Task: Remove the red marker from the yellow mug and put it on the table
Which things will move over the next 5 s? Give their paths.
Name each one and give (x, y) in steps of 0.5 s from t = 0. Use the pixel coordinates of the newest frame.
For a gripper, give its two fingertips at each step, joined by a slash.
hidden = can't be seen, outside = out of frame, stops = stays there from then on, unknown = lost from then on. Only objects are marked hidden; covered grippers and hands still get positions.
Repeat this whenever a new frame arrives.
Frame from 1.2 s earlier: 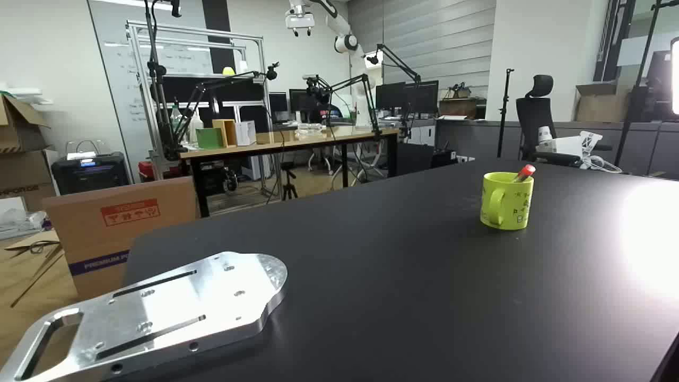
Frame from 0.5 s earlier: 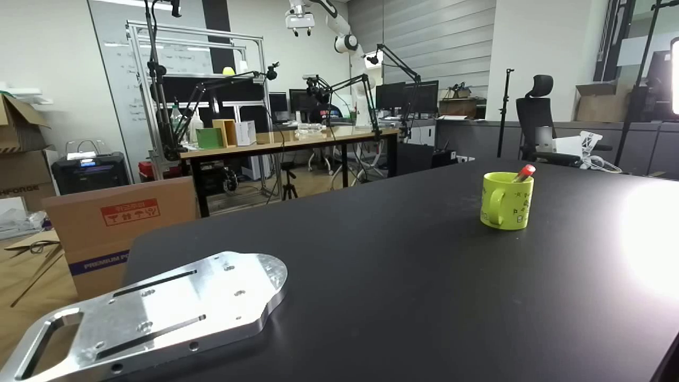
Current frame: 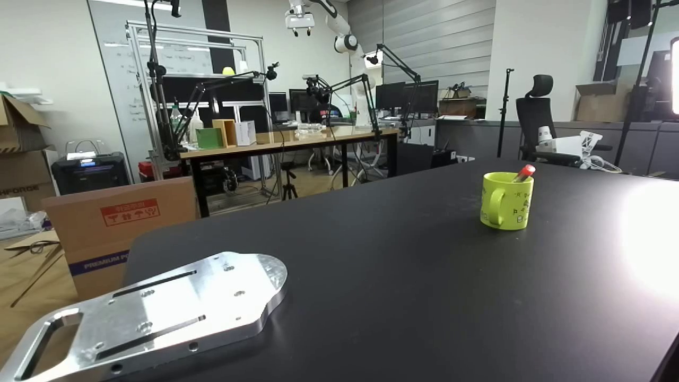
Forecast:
red marker: (510, 193) (510, 193) (510, 193) (510, 193) (510, 193) (510, 193) (510, 193) (510, 193) (506, 190) (495, 157) (493, 101)
yellow-green mug: (506, 201) (506, 201) (506, 201) (506, 201) (506, 201) (506, 201) (506, 201) (506, 201) (504, 201) (496, 200) (488, 198)
gripper: (639, 26)/(620, 22) (567, 70)/(529, 63) (543, 119)/(498, 110) (545, 147)/(499, 137) (561, 159)/(518, 146) (557, 168)/(517, 154) (550, 174)/(507, 160) (539, 180)/(505, 170) (525, 180)/(514, 178) (512, 153)/(502, 150) (509, 83)/(499, 79)

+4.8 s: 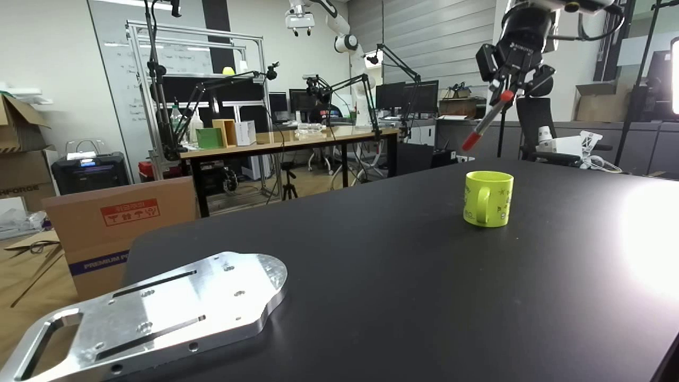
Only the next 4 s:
red marker: (487, 121) (520, 93) (588, 108) (627, 123) (647, 140) (652, 144) (648, 150) (638, 165) (628, 180)
gripper: (506, 109)/(496, 105) (535, 75)/(526, 73) (605, 95)/(595, 94) (655, 132)/(644, 132) (659, 141)/(648, 141) (657, 142)/(647, 142) (658, 142)/(647, 142) (646, 157)/(636, 157) (634, 181)/(624, 180)

